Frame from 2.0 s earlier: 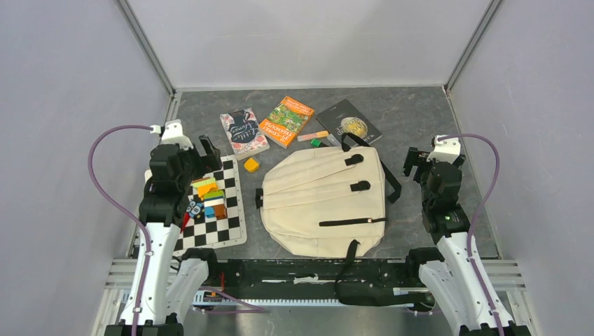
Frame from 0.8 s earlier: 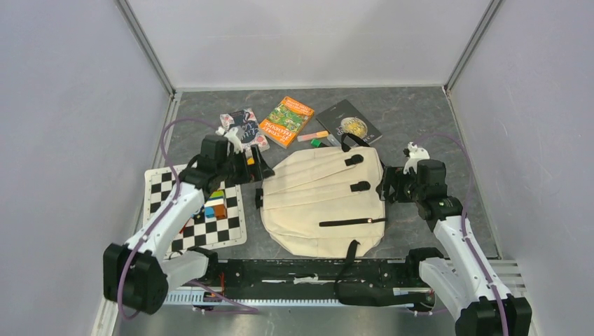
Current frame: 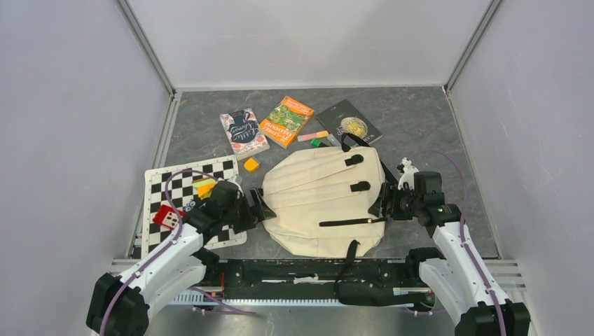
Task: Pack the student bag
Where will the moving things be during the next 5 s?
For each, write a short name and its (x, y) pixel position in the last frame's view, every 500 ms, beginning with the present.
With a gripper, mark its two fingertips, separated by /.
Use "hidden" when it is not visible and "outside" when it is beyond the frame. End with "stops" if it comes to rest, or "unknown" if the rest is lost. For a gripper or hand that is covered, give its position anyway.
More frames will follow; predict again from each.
cream backpack with black straps: (324, 201) (328, 200) (323, 189) (316, 183) (315, 181) (315, 180) (318, 178) (316, 181) (320, 185) (327, 182) (329, 182)
robot's left gripper: (256, 224)/(274, 215) (272, 217)/(273, 216) (279, 180)/(279, 180) (278, 168)/(278, 168) (278, 162)/(278, 162) (277, 162)/(277, 162) (264, 153)/(282, 147) (259, 147)/(278, 166) (270, 156)/(282, 183) (269, 164)/(283, 188) (274, 167)/(287, 194)
robot's right gripper: (369, 210)/(385, 211) (370, 210)/(391, 211) (369, 173)/(391, 168) (320, 185)/(337, 162) (295, 231)/(311, 203) (298, 221)/(318, 200) (323, 189)/(323, 189) (329, 159)/(329, 159) (335, 159)/(335, 159) (329, 163)/(329, 163) (326, 163)/(326, 163)

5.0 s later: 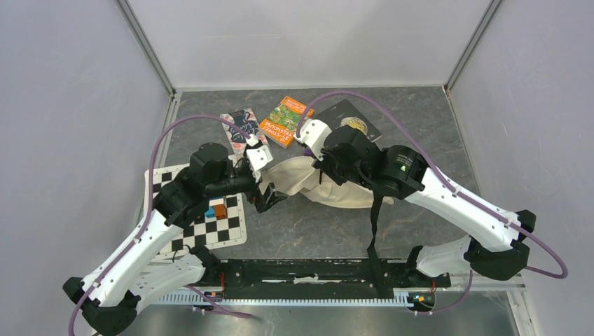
cream backpack with black straps: (329, 182) (332, 178) (334, 178) (336, 179) (342, 185) (333, 190) (319, 175) (314, 168) (317, 171) (323, 176) (329, 183)
robot's left gripper: (275, 168)/(287, 194) (279, 169)/(291, 196) (281, 167)/(295, 193) (292, 179)/(292, 181) (317, 185)/(317, 185) (299, 183)/(299, 183) (273, 169)/(273, 169) (269, 171)/(269, 171) (268, 173)/(268, 173) (270, 174)/(270, 174) (280, 184)/(280, 184)
robot's right gripper: (326, 164)/(326, 164) (329, 157)/(329, 157) (325, 160)/(325, 160) (328, 159)/(328, 159) (348, 146)/(348, 145) (320, 148)/(344, 125) (345, 128)/(378, 110) (354, 164)/(381, 149) (353, 178)/(368, 170) (359, 167)/(359, 167) (365, 91)/(365, 91)

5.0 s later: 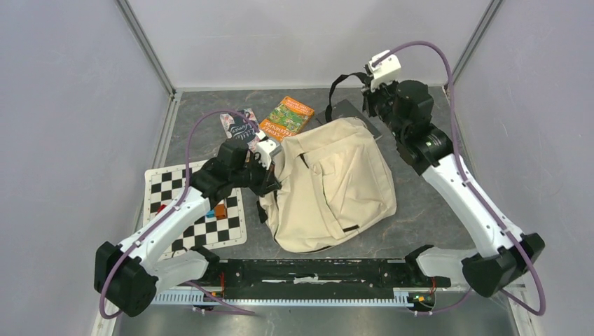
cream backpack with black straps: (329, 185) (329, 187) (327, 187) (329, 187) (336, 193) (339, 195) (337, 195) (334, 196) stops
robot's left gripper: (280, 185)/(280, 185) (277, 187)/(277, 187) (276, 188)/(276, 188) (280, 187)/(280, 187) (262, 168)/(284, 174) (272, 209)/(289, 205) (286, 208)/(286, 208) (286, 194)/(286, 194) (275, 208)/(290, 208) (293, 163)/(314, 168) (307, 170)/(321, 174)
robot's right gripper: (366, 86)/(366, 86) (355, 109)/(382, 98) (361, 164)/(383, 153) (369, 177)/(373, 175) (381, 188)/(381, 188) (381, 189)/(381, 189) (380, 190)/(380, 190) (374, 195)/(374, 195) (373, 178)/(396, 177) (348, 183)/(369, 177) (350, 192)/(369, 187)

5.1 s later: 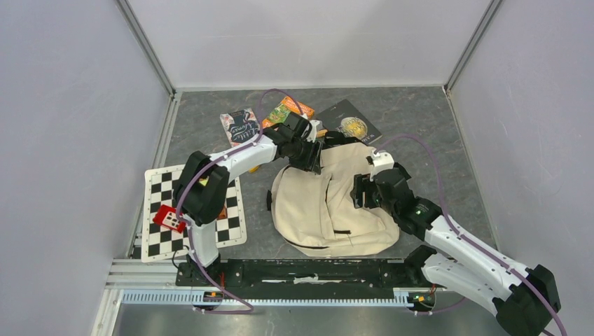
robot's left gripper: (309, 170)/(320, 173) (313, 174)/(319, 175) (319, 175)/(319, 175) (322, 170)/(322, 170) (320, 170)/(320, 170) (319, 168)/(319, 168) (318, 167)/(318, 167) (309, 160)/(309, 160) (298, 158)/(298, 158) (283, 169)/(283, 169) (286, 172)/(286, 172)
robot's right gripper: (351, 193)/(370, 188) (351, 193)/(370, 189) (354, 196)/(375, 190) (339, 180)/(361, 172) (323, 179)/(342, 173) (323, 174)/(336, 171) (328, 176)/(332, 175) (337, 176)/(337, 176) (341, 176)/(341, 176) (341, 176)/(341, 176) (324, 166)/(345, 156)

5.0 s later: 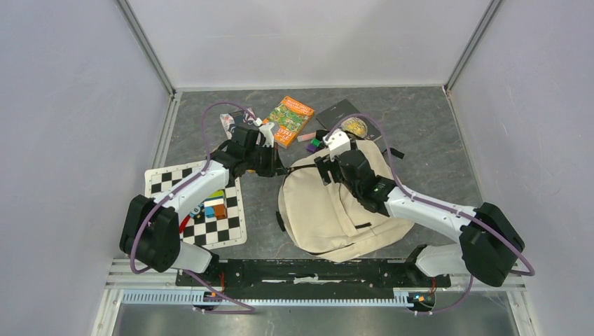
cream backpack with black straps: (344, 201) (344, 201) (343, 201) (343, 198) (344, 195) (345, 192) stops
robot's left gripper: (286, 172)/(286, 172) (287, 173)/(287, 173) (288, 174)/(288, 174) (287, 173)/(287, 173) (290, 174)/(290, 174) (292, 190)/(292, 190) (290, 208)/(290, 208) (289, 209)/(289, 209) (290, 206)/(290, 206) (289, 208)/(289, 208) (288, 211)/(288, 211)
robot's right gripper: (322, 166)/(343, 154) (307, 176)/(317, 155) (298, 167)/(300, 160) (303, 158)/(303, 158) (313, 149)/(313, 149) (318, 141)/(318, 141) (324, 133)/(324, 133) (313, 136)/(333, 130) (293, 177)/(309, 176) (287, 181)/(298, 180) (296, 179)/(296, 179)

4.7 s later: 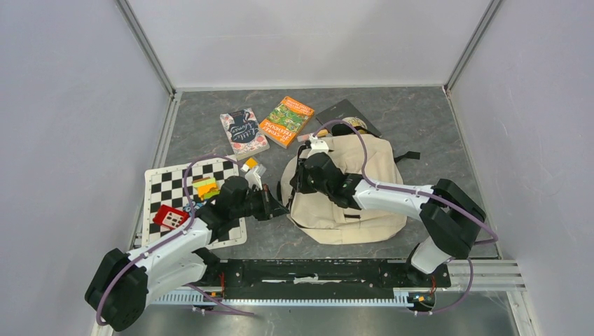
cream backpack with black straps: (344, 189) (341, 188) (329, 184) stops
robot's left gripper: (288, 211)/(288, 211) (289, 212)/(289, 212) (292, 224)/(292, 224) (299, 223)/(299, 223) (294, 222)/(307, 224) (258, 190)/(280, 190) (268, 182)/(285, 183) (276, 184)/(282, 184) (278, 185)/(278, 185) (277, 186)/(277, 186) (277, 189)/(277, 189)
robot's right gripper: (292, 181)/(296, 181) (293, 173)/(293, 173) (287, 156)/(287, 156) (287, 155)/(287, 155) (291, 147)/(305, 146) (309, 160)/(329, 156) (291, 214)/(300, 200) (277, 213)/(282, 203) (284, 219)/(285, 216) (286, 219)/(286, 219) (286, 223)/(286, 223)

